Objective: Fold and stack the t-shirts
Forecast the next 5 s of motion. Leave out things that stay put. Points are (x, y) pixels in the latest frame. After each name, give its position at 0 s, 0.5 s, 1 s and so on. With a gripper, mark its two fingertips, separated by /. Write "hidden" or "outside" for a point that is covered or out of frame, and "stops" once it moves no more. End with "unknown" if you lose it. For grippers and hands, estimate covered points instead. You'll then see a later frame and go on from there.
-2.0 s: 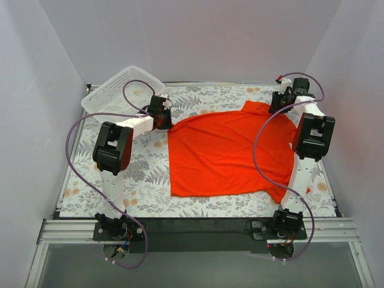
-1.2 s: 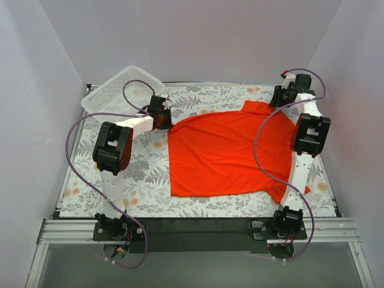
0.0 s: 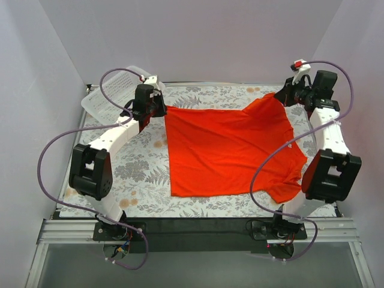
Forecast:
orange t-shirt: (234, 149) (234, 105) (240, 93) (230, 146) (218, 173) (213, 161) (214, 149) (214, 148) (214, 150) stops
robot's left gripper: (168, 107)/(168, 107) (145, 71)/(145, 71) (79, 62)/(79, 62) (122, 82)/(122, 82) (159, 118)/(159, 118) (156, 103)/(156, 103) (156, 103)/(156, 103) (156, 95)/(156, 95) (156, 97)/(156, 97) (154, 104)/(154, 104) (153, 101)/(153, 101)
robot's right gripper: (275, 94)/(275, 94) (332, 30)/(332, 30) outside (337, 34)/(337, 34) (268, 111)/(268, 111) (261, 85)/(261, 85) (253, 81)/(253, 81) (258, 84)/(258, 84) (254, 92)/(254, 92) (259, 98)/(259, 98) (261, 104)/(261, 104)

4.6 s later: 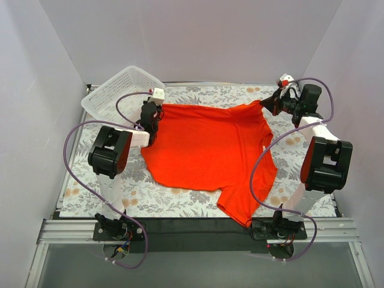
orange t-shirt: (213, 152) (213, 152) (213, 153) (213, 155) (213, 155) (213, 156) (213, 157) (213, 159) stops
robot's left gripper: (154, 105)/(154, 105) (153, 101)/(153, 101) (154, 103)/(154, 103) (156, 107)/(156, 107) (154, 106)/(154, 106) (154, 107)/(154, 107) (153, 109)/(153, 109) (153, 109)/(153, 109) (152, 114)/(152, 114) (144, 116)/(153, 114) (138, 114)/(150, 111)
robot's right gripper: (261, 101)/(261, 101) (260, 105)/(260, 105) (263, 106)/(263, 106) (261, 109)/(261, 109) (260, 112)/(260, 112) (259, 115)/(259, 115) (257, 121)/(257, 121) (256, 127)/(256, 127) stops

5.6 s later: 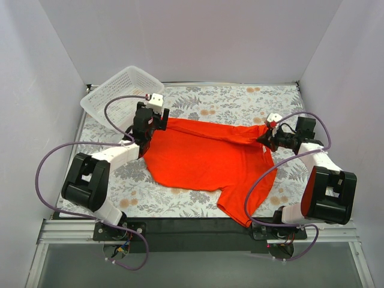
robot's left gripper: (153, 117)/(165, 113) (164, 118)/(170, 115) (165, 122)/(168, 121) (158, 130)/(165, 126) (155, 111)/(166, 105) (145, 132)/(157, 125) (147, 137)/(158, 131) (149, 138)/(160, 132) stops
robot's right gripper: (257, 139)/(257, 139) (258, 143)/(258, 143) (258, 145)/(258, 145) (258, 146)/(258, 146) (257, 154)/(258, 150) (267, 129)/(274, 126) (265, 123)/(271, 123) (262, 124)/(265, 125) (266, 126)/(266, 126) (271, 129)/(271, 129) (262, 126)/(272, 122)

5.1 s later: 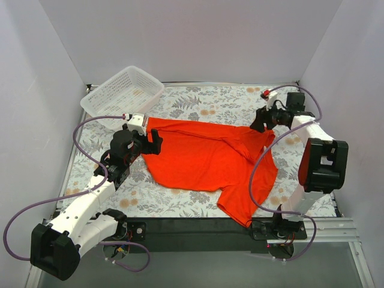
robot's left gripper: (151, 140)/(162, 134) (151, 140)/(162, 134) (151, 140)/(162, 134) (151, 140)/(162, 134) (151, 140)/(162, 134) (152, 141)/(163, 135) (169, 128)/(176, 122) (169, 123)/(172, 121) (166, 123)/(168, 121) (166, 123)/(167, 122) (163, 121)/(164, 120)
robot's right gripper: (251, 126)/(258, 121) (239, 141)/(244, 137) (237, 142)/(237, 142) (228, 156)/(228, 154) (252, 136)/(257, 133) (267, 126)/(273, 126) (269, 126)/(271, 127) (267, 127)/(269, 128) (267, 127)/(269, 128) (268, 127)/(268, 127) (274, 130)/(274, 130)

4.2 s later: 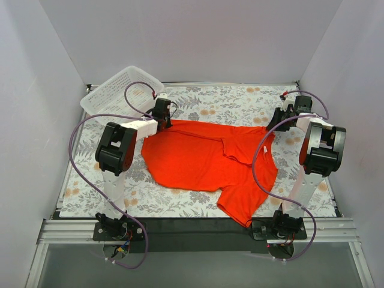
orange t-shirt: (214, 161) (214, 161) (214, 161) (214, 161) (220, 157) (228, 152) (236, 145) (238, 144) (238, 144) (237, 144) (235, 145)
robot's left gripper: (166, 123)/(168, 121) (165, 123)/(166, 121) (164, 121)/(165, 119) (169, 119)/(175, 112) (162, 108)/(170, 100) (147, 131)/(155, 122) (151, 137)/(158, 128) (168, 168)/(172, 159) (176, 165)/(178, 160) (176, 162)/(176, 162) (167, 177)/(169, 168)
robot's right gripper: (267, 127)/(269, 128) (272, 128)/(272, 128) (275, 129)/(275, 129) (275, 124)/(283, 124) (270, 130)/(274, 130) (276, 117)/(276, 117) (284, 101)/(291, 100) (271, 117)/(282, 111) (252, 153)/(260, 143) (255, 157)/(264, 146) (259, 163)/(267, 152)

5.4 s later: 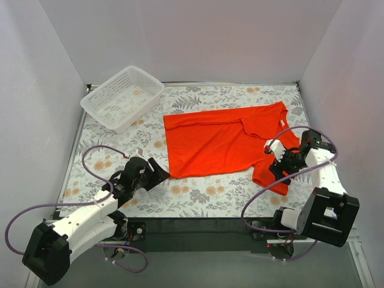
robot's left gripper: (164, 179)/(167, 170) (163, 181)/(166, 173) (163, 181)/(166, 173) (163, 181)/(166, 173) (166, 177)/(170, 169) (166, 177)/(170, 170) (166, 176)/(170, 169) (166, 176)/(171, 168) (166, 176)/(171, 168) (169, 174)/(174, 169) (173, 176)/(173, 176)
robot's right gripper: (276, 179)/(281, 167) (277, 196)/(281, 185) (278, 188)/(280, 184) (278, 179)/(278, 179) (275, 174)/(275, 174) (264, 159)/(271, 153) (268, 161)/(273, 153) (267, 172)/(271, 165) (269, 167)/(269, 167) (269, 160)/(269, 160) (271, 153)/(271, 153)

